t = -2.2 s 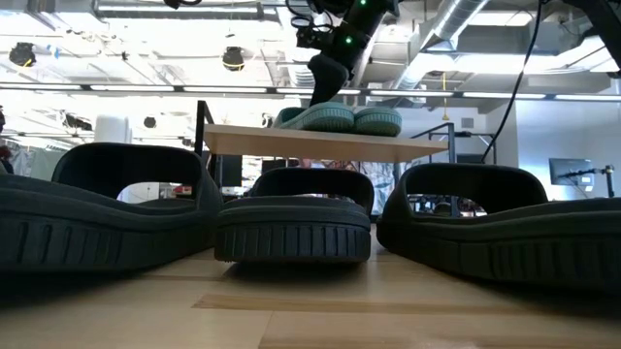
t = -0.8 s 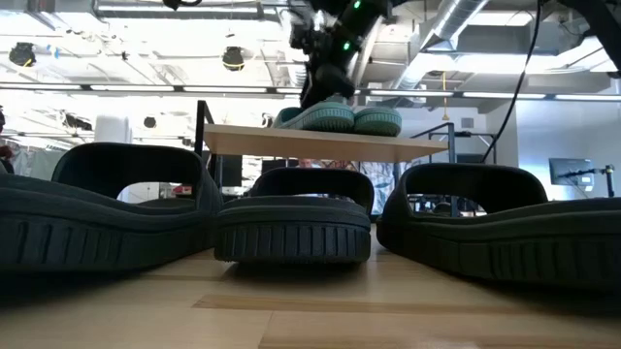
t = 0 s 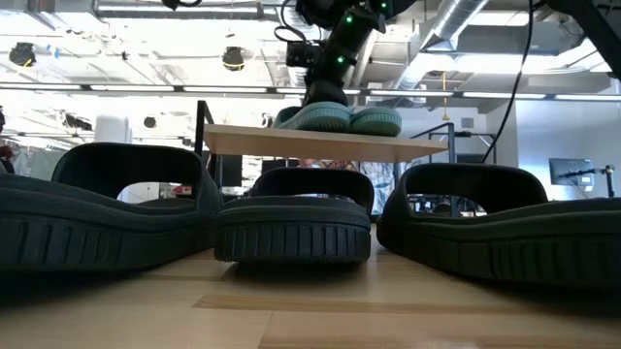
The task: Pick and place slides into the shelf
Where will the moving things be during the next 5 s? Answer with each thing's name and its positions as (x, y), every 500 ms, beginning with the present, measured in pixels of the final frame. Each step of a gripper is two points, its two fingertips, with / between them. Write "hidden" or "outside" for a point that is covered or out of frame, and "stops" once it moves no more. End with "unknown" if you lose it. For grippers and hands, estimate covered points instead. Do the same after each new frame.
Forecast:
robot's right gripper: (299, 118)/(299, 118) (304, 119)/(304, 119) (306, 121)/(306, 120) (307, 121)/(307, 120) (306, 122)/(306, 119) (305, 123)/(304, 117) (303, 120)/(302, 114) (305, 106)/(303, 100) (338, 73)/(334, 70) (370, 15)/(364, 19) outside

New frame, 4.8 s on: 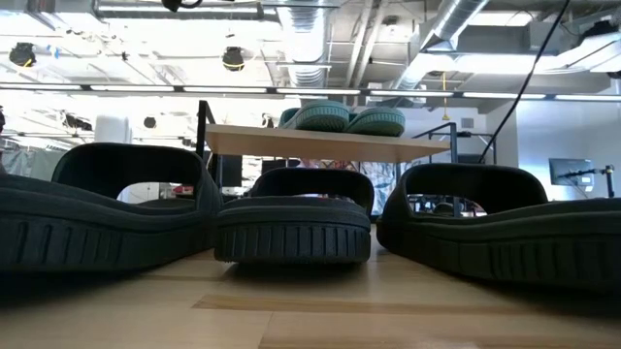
robot's left gripper: outside outside outside outside outside outside (239, 2)/outside (238, 2)/outside (238, 2)/outside outside outside
robot's right gripper: outside outside outside outside outside (511, 14)/(499, 32) (507, 70)/(493, 84) (488, 126)/(482, 129) (486, 136)/(478, 137) (462, 120)/(459, 123) (478, 84)/(475, 82)

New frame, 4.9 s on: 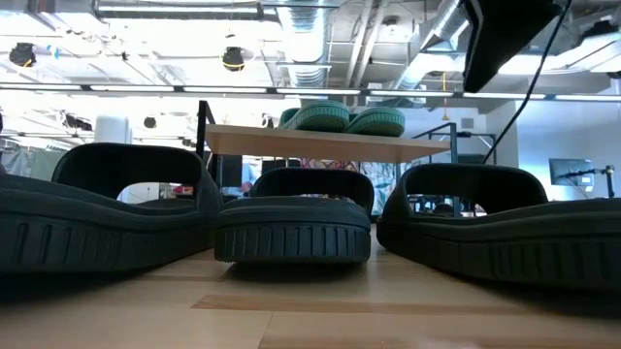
black slide sandal: (505, 233) (505, 233) (505, 233) (505, 233) (504, 230) (508, 215) (533, 184) (531, 182) (522, 188) (512, 194) (498, 201)
robot's right gripper: (471, 91)/(468, 89) (501, 74)/(495, 75) (500, 131)/(482, 125) (482, 154)/(464, 144) (485, 179)/(472, 167) (470, 196)/(467, 189) (511, 166)/(510, 166) (501, 161)/(501, 161) (494, 166)/(494, 166) (465, 186)/(465, 186) (458, 199)/(457, 199)

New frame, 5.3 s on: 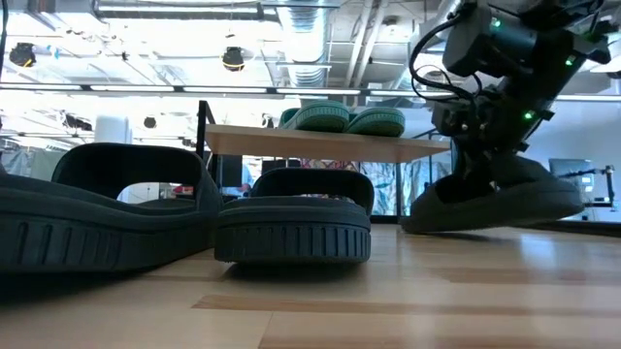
black slide sandal: (490, 205) (489, 205) (489, 208) (484, 211) (482, 215) stops
robot's right gripper: (450, 194)/(450, 194) (454, 195)/(452, 192) (457, 199)/(453, 192) (456, 194)/(452, 187) (459, 194)/(454, 187) (458, 194)/(454, 189) (470, 187)/(465, 182) (509, 166)/(502, 163) (567, 162)/(563, 162) (592, 196)/(592, 196) (575, 208)/(575, 208)

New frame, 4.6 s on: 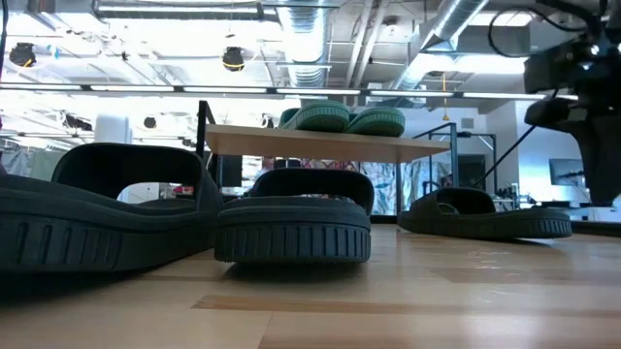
black slide sandal: (480, 217) (480, 217) (480, 217) (480, 217) (471, 217) (451, 216) (432, 213) (419, 213) (416, 214) stops
robot's right gripper: (601, 204)/(601, 204) (566, 208)/(566, 208) (545, 209)/(545, 209) (578, 219)/(578, 219) (553, 221)/(553, 221) (507, 219)/(507, 219) (470, 214)/(470, 214) (451, 211)/(451, 211) (436, 207)/(436, 207) (440, 207)/(440, 207) (473, 204)/(473, 204)

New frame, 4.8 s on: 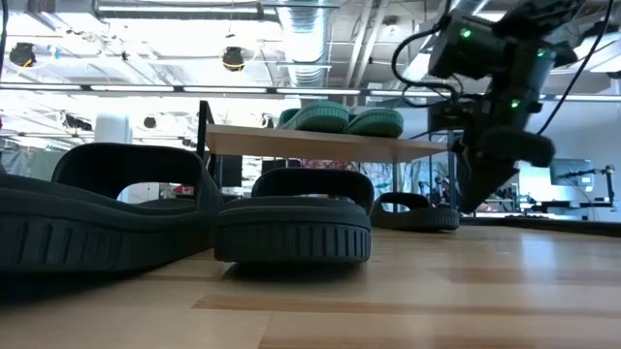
black slide sandal: (296, 219) (296, 219) (296, 219) (296, 219) (296, 219) (296, 220) (310, 211) (362, 174) (440, 120) (508, 82) (518, 108)
robot's right gripper: (463, 212)/(463, 212) (468, 132)/(468, 132) (431, 59)/(431, 59) (349, 74)/(349, 81) (302, 131)/(309, 129) (306, 161)/(311, 157) (323, 186)/(326, 179) (372, 171)/(372, 170) (404, 121)/(404, 121) (490, 95)/(490, 95) (481, 125)/(481, 125)

